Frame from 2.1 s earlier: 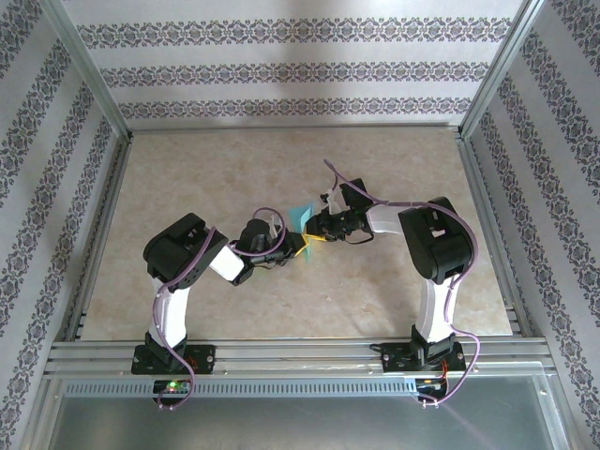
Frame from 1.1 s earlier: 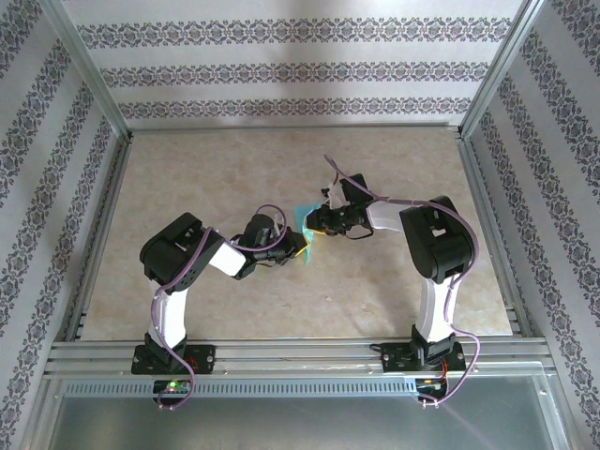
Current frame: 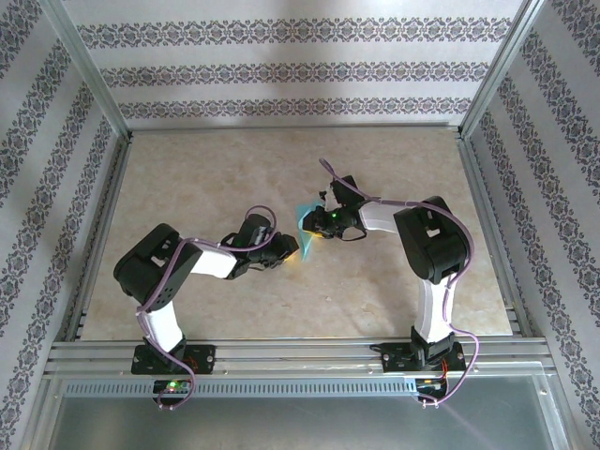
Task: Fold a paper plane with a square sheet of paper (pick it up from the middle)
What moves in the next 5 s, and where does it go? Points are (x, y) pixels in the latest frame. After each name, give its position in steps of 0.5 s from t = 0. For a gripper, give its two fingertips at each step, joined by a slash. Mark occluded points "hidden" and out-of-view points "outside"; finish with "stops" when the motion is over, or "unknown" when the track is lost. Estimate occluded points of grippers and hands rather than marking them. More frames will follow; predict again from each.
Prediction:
robot's left gripper: (294, 251)/(298, 247) (292, 255)/(298, 252) (306, 243)/(310, 242) (310, 251)/(313, 250) (308, 252)/(309, 251) (307, 252)/(307, 252) (306, 253)/(306, 253) (305, 253)/(305, 253) (300, 254)/(303, 253) (302, 246)/(305, 245) (306, 253)/(308, 252)

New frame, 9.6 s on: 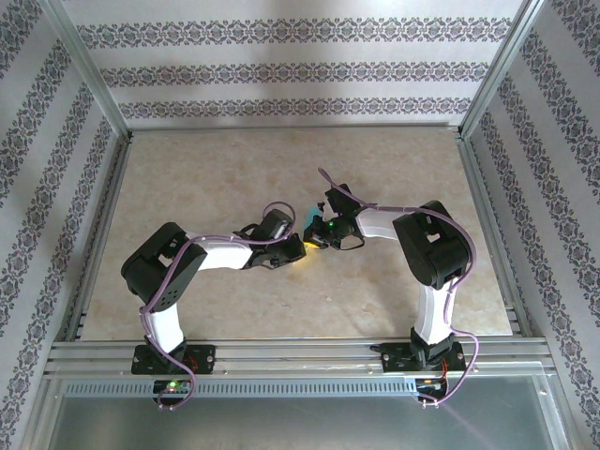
robot's right gripper: (305, 242)/(306, 243) (305, 242)/(306, 243) (305, 242)/(306, 243) (308, 239)/(309, 240) (308, 239)/(309, 240) (308, 239)/(309, 240) (308, 239)/(309, 239) (308, 239)/(309, 239) (308, 238)/(309, 239) (317, 223)/(318, 224) (319, 225)/(320, 226)

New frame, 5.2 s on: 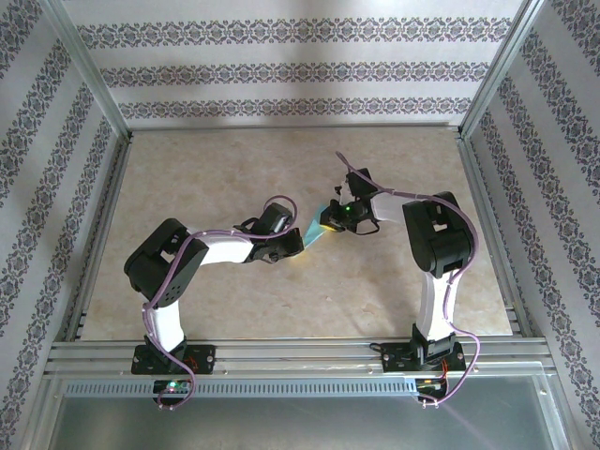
light blue folded paper: (320, 224) (330, 215) (310, 234) (307, 238) stops
robot's left gripper: (300, 247)/(300, 247) (299, 248)/(299, 248) (300, 238)/(300, 238) (299, 249)/(299, 249) (298, 249)/(299, 249) (299, 249)/(299, 249) (299, 249)/(299, 249) (298, 248)/(301, 247) (258, 220)/(281, 214) (213, 235)/(242, 225) (211, 239)/(240, 228)
robot's right gripper: (322, 224)/(323, 225) (335, 212)/(337, 213) (316, 230)/(318, 230) (312, 234)/(313, 235) (339, 216)/(340, 217) (321, 223)/(323, 224) (314, 236)/(316, 237) (344, 213)/(348, 216) (328, 221)/(344, 226) (300, 231)/(321, 233) (298, 231)/(320, 234)

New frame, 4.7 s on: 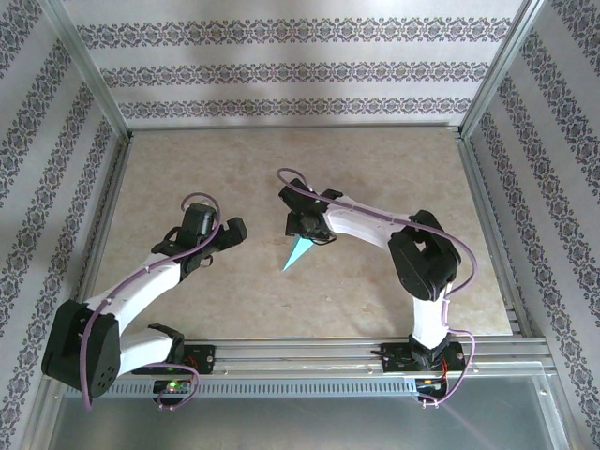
light blue folded paper: (305, 238) (305, 239) (306, 241) (307, 242) (307, 240) (286, 235) (270, 233) (277, 237) stops
robot's left gripper: (210, 238)/(240, 228) (211, 241)/(240, 231) (213, 243)/(242, 232) (214, 242)/(242, 232) (213, 242)/(242, 232) (210, 234)/(235, 219) (228, 238)/(244, 224) (256, 245)/(266, 237) (270, 237)/(274, 234) (271, 237)/(271, 237) (265, 233)/(265, 233)
robot's right gripper: (296, 229)/(317, 233) (300, 233)/(321, 237) (307, 235)/(322, 239) (312, 242)/(322, 244) (317, 236)/(317, 236) (283, 209)/(283, 210) (283, 234)/(283, 234) (289, 238)/(289, 238) (289, 238)/(289, 238) (293, 234)/(295, 236) (297, 233)/(298, 233)

